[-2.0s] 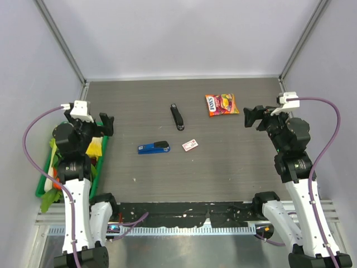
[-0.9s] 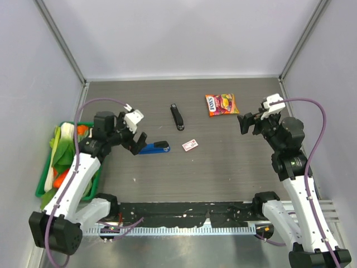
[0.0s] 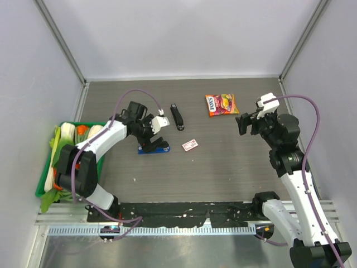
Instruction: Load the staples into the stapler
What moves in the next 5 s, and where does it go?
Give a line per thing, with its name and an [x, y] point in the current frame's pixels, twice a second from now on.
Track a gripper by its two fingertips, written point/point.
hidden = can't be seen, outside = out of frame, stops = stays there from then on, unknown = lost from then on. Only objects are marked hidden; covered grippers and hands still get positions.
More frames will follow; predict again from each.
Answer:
blue stapler: [154, 148] [154, 148] [154, 147] [155, 145] [161, 144] [169, 148] [170, 150] [171, 152] [173, 154] [175, 155] [175, 158]
robot's left gripper: [150, 134]/[156, 150] [154, 135]/[158, 151] [156, 142]/[157, 149] [156, 142]/[157, 146] [163, 144]/[164, 149] [171, 143]/[172, 148] [171, 146]/[172, 151] [172, 147]/[173, 152] [174, 150]/[175, 155] [175, 151]/[175, 156] [175, 153]/[175, 157]
robot's right gripper: [237, 117]/[256, 110] [235, 119]/[254, 111] [234, 119]/[253, 111] [230, 124]/[247, 114] [212, 147]/[221, 131] [197, 163]/[201, 145] [188, 152]/[194, 136] [184, 157]/[187, 140] [183, 161]/[185, 144] [182, 161]/[183, 149] [181, 161]/[181, 153]

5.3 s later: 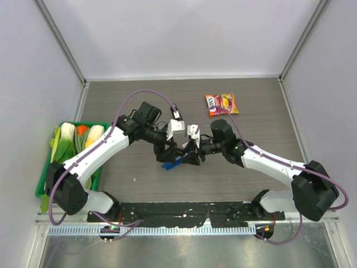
blue stapler: [176, 159] [186, 161] [193, 163] [198, 164] [203, 166] [199, 163] [197, 161] [197, 160] [196, 160] [183, 147] [175, 154]
robot's left gripper: [175, 147]/[177, 162] [175, 144]/[178, 160] [177, 145]/[180, 161] [183, 142]/[184, 158] [184, 146]/[185, 161] [181, 153]/[182, 169] [187, 151]/[189, 166] [190, 156]/[190, 162] [190, 156]/[190, 162] [172, 137]/[173, 143] [161, 144]/[162, 149]
robot's right gripper: [181, 161]/[181, 153] [182, 159]/[183, 151] [185, 159]/[186, 151] [187, 158]/[189, 151] [192, 164]/[194, 157] [192, 161]/[193, 153] [189, 158]/[190, 150] [190, 158]/[191, 150] [190, 157]/[191, 150] [193, 149]/[194, 141] [186, 159]/[187, 151]

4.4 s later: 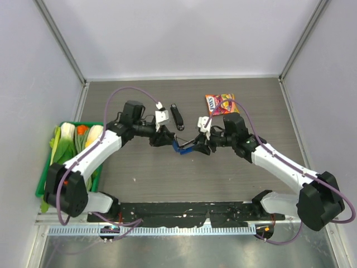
blue stapler: [184, 146] [176, 153] [179, 160] [180, 162] [180, 162] [181, 162] [181, 162] [182, 161] [182, 156] stops
robot's left gripper: [173, 137]/[174, 143] [163, 144]/[164, 149] [149, 147]/[150, 148] [152, 141]/[156, 152] [168, 145]/[170, 159] [183, 147]/[182, 163] [187, 155]/[187, 163] [189, 159]/[188, 164] [185, 152]/[185, 157] [184, 149]/[184, 155] [184, 149]/[185, 154]
robot's right gripper: [193, 148]/[195, 140] [187, 158]/[188, 150] [185, 166]/[186, 159] [184, 166]/[186, 159] [189, 170]/[191, 156] [200, 158]/[204, 141] [206, 160]/[211, 144] [207, 162]/[210, 147] [198, 156]/[201, 140] [193, 159]/[195, 144] [190, 153]/[190, 149]

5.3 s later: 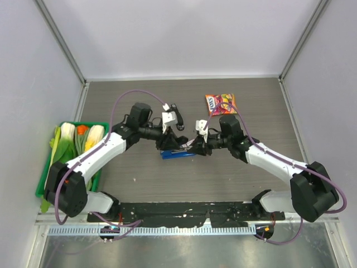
blue stapler: [179, 150] [171, 138] [162, 127] [157, 127] [148, 126] [153, 127] [156, 130] [157, 130] [157, 131] [158, 132] [156, 138]
robot's left gripper: [179, 142]/[180, 146] [163, 122]/[165, 126] [137, 107]/[140, 108] [135, 105]/[137, 105] [139, 107]/[141, 108] [148, 111]/[150, 112] [148, 113]/[151, 113] [149, 114]/[152, 114] [149, 114]/[151, 114] [135, 112]/[146, 113] [90, 105]/[110, 104]
robot's right gripper: [188, 151]/[188, 148] [186, 144]/[186, 141] [184, 136]/[185, 134] [177, 142]/[178, 139] [173, 156]/[174, 147] [163, 144]/[167, 136] [159, 143]/[164, 134] [158, 139]/[163, 132] [159, 139]/[161, 136] [164, 136]/[166, 133] [157, 144]/[159, 141]

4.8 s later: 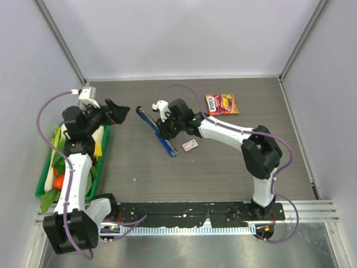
blue stapler: [157, 132] [155, 149] stops
black stapler: hidden [177, 117] [177, 117] [177, 117] [177, 117] [178, 117] [182, 118] [186, 122] [188, 129] [187, 134] [186, 138]
robot's left gripper: [113, 106]/[129, 107] [85, 114]/[106, 112] [88, 121]/[108, 118] [93, 122]/[112, 120] [96, 121]/[114, 120] [98, 122]/[116, 121] [101, 122]/[118, 121] [117, 119]/[132, 128] [145, 120]/[154, 135] [168, 119]/[174, 135] [183, 131]/[183, 146]
robot's right gripper: [161, 137]/[163, 134] [156, 150]/[158, 147] [156, 148]/[162, 140] [185, 113]/[194, 108] [179, 127]/[188, 122] [179, 126]/[185, 122] [182, 125]/[186, 122] [184, 121]/[188, 117] [186, 131]/[190, 127] [187, 134]/[189, 129] [187, 140]/[188, 135]

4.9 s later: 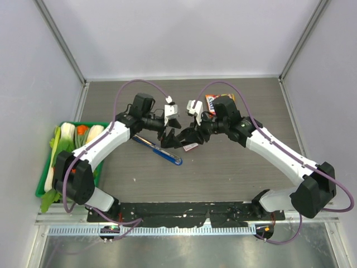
robot's left gripper: [181, 128]/[182, 145] [184, 136]/[184, 145] [185, 139]/[185, 143] [182, 135]/[182, 138] [180, 134]/[181, 137] [180, 136]/[181, 139] [181, 133]/[182, 144] [185, 133]/[186, 147] [188, 141]/[188, 144] [184, 140]/[185, 144] [184, 142]/[184, 146]
robot's right gripper: [186, 139]/[188, 133] [187, 141]/[188, 136] [188, 141]/[190, 136] [187, 137]/[188, 131] [188, 139]/[190, 131] [189, 139]/[191, 133] [192, 142]/[193, 136] [192, 142]/[193, 137] [193, 142]/[194, 136] [193, 147]/[194, 136] [191, 147]/[192, 136]

